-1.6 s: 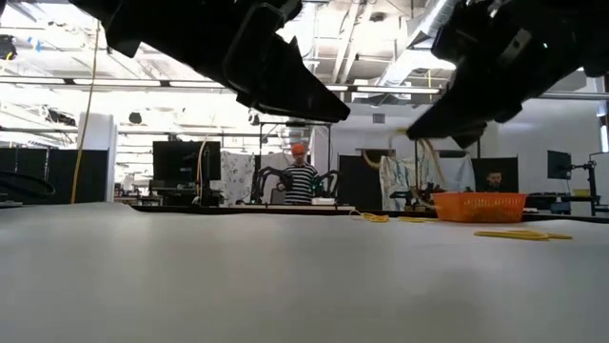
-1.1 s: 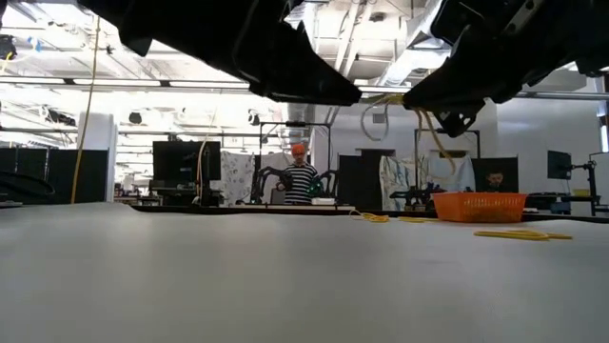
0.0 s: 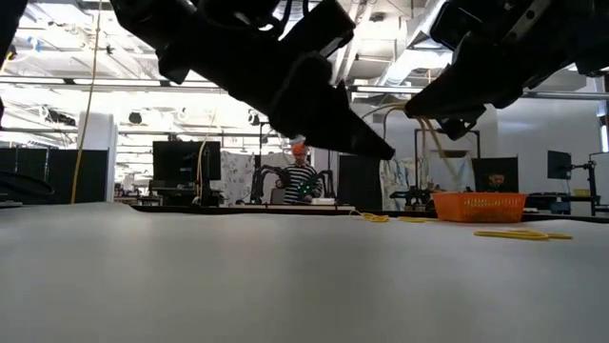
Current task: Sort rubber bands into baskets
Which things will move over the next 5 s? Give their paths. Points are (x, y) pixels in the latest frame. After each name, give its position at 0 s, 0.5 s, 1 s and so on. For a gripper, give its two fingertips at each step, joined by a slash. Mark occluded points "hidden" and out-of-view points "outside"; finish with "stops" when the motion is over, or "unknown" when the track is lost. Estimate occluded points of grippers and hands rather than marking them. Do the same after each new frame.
robot's left gripper: (387, 151)/(393, 154) (381, 160)/(381, 160) (327, 60)/(327, 60) (144, 14)/(144, 14) outside outside outside outside outside outside (111, 39)/(56, 21)
robot's right gripper: (408, 111)/(407, 112) (411, 118)/(410, 120) (417, 117)/(410, 129) (399, 117)/(396, 134) (398, 118)/(396, 134) (399, 118)/(396, 135) (399, 119)/(397, 136) (404, 129)/(401, 144) (442, 188)/(442, 195) (463, 211)/(466, 213) (489, 242)/(496, 243)

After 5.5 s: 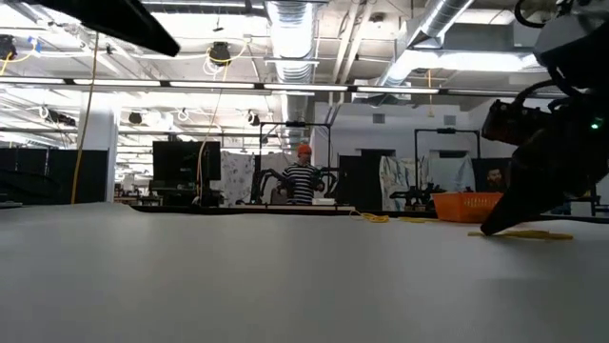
yellow rubber band: (520, 234) (474, 207) (437, 167) (431, 164) (407, 243) (407, 242) (407, 241) (407, 240) (337, 158) (183, 63) hidden
robot's left gripper: (174, 52)/(145, 38) (222, 52)/(212, 38) (316, 113)/(327, 112) (389, 132)/(409, 116) (404, 114)/(413, 104) (375, 175)/(376, 175) (378, 245)/(381, 253) (386, 259)/(386, 260) (338, 175)/(338, 175) (182, 42)/(182, 42) outside
robot's right gripper: (488, 236)/(488, 236) (443, 159)/(443, 159) (413, 77)/(413, 78) (412, 73)/(412, 73) (410, 70)/(410, 70) (412, 73)/(412, 73) (414, 75)/(413, 76) (415, 79)/(415, 79) (420, 80)/(420, 81) (423, 87)/(423, 88) (422, 88)/(422, 88)

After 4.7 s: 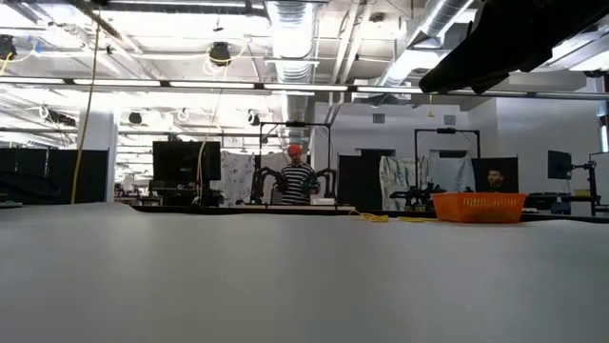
robot's left gripper: (83, 4)/(83, 4) outside outside outside outside outside (131, 2)/outside (178, 24)/(160, 1) (183, 54)/(160, 37) stops
robot's right gripper: (423, 87)/(423, 88) (422, 88)/(422, 88) (423, 90)/(423, 91) (418, 103)/(417, 104) (408, 167)/(410, 168) (391, 181)/(403, 181) (401, 186)/(415, 188) (405, 188)/(419, 192) (386, 216)/(400, 217) (391, 221)/(405, 221) (401, 223)/(404, 223)

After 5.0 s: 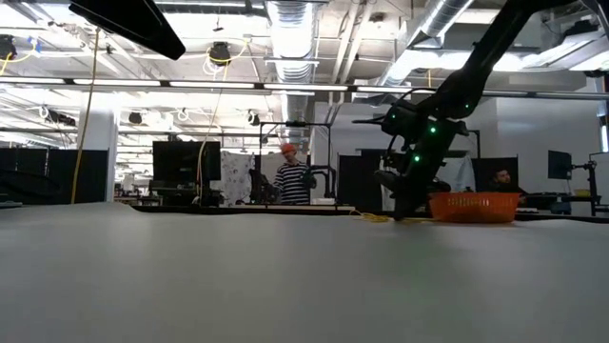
yellow rubber band: (416, 220) (422, 220) (409, 183) (396, 145) (372, 87) (348, 98) (339, 89) (344, 105) (343, 125) hidden hidden
robot's left gripper: (181, 53)/(159, 36) (182, 53)/(161, 36) (184, 52)/(163, 36) (210, 40)/(199, 36) (266, 67)/(267, 69) (326, 66)/(328, 57) (324, 121)/(310, 111) (323, 114)/(317, 111) (314, 111)/(314, 111) (266, 85)/(266, 85) outside
robot's right gripper: (401, 223)/(404, 223) (409, 218)/(410, 218) (404, 167)/(404, 167) (386, 131)/(386, 131) (371, 65)/(371, 65) (346, 73)/(346, 73) (328, 60)/(328, 61) (338, 79)/(338, 80) (346, 90)/(345, 92) (343, 95)/(340, 103) (327, 104)/(325, 120)

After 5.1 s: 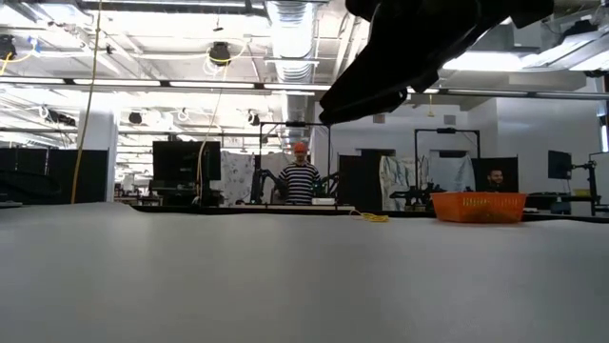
robot's left gripper: outside outside outside outside outside outside outside outside (111, 46)/(87, 41) (199, 110)/(187, 110) (236, 129)/(227, 127)
robot's right gripper: (325, 106)/(324, 121) (324, 110)/(323, 124) (324, 111)/(322, 125) (324, 112)/(323, 126) (328, 125)/(330, 138) (345, 150)/(354, 157) (346, 144)/(359, 152) (335, 177)/(350, 180) (322, 175)/(339, 175) (316, 175)/(333, 174) (340, 176)/(354, 174)

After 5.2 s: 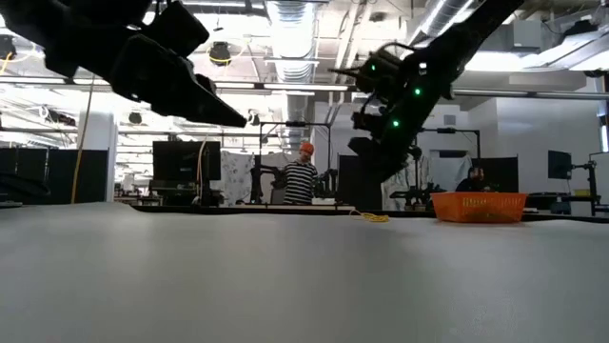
yellow rubber band: (371, 217) (371, 217) (371, 217) (371, 217) (364, 197) (366, 167) (374, 177) (390, 214) (394, 222) stops
robot's left gripper: (245, 125)/(237, 122) (266, 117)/(259, 111) (296, 181)/(291, 177) (296, 182)/(291, 178) (296, 183)/(291, 177) (296, 182)/(290, 175) (296, 179)/(289, 171) (296, 179)/(289, 171) (294, 183)/(287, 176) stops
robot's right gripper: (357, 188)/(370, 186) (358, 190)/(371, 193) (348, 204)/(360, 206) (355, 218)/(363, 217) (346, 194)/(346, 194) (362, 123)/(363, 124) (373, 132)/(374, 133) (373, 134)/(379, 135) (380, 182)/(385, 183) (389, 221)/(389, 220) (373, 166)/(373, 166)

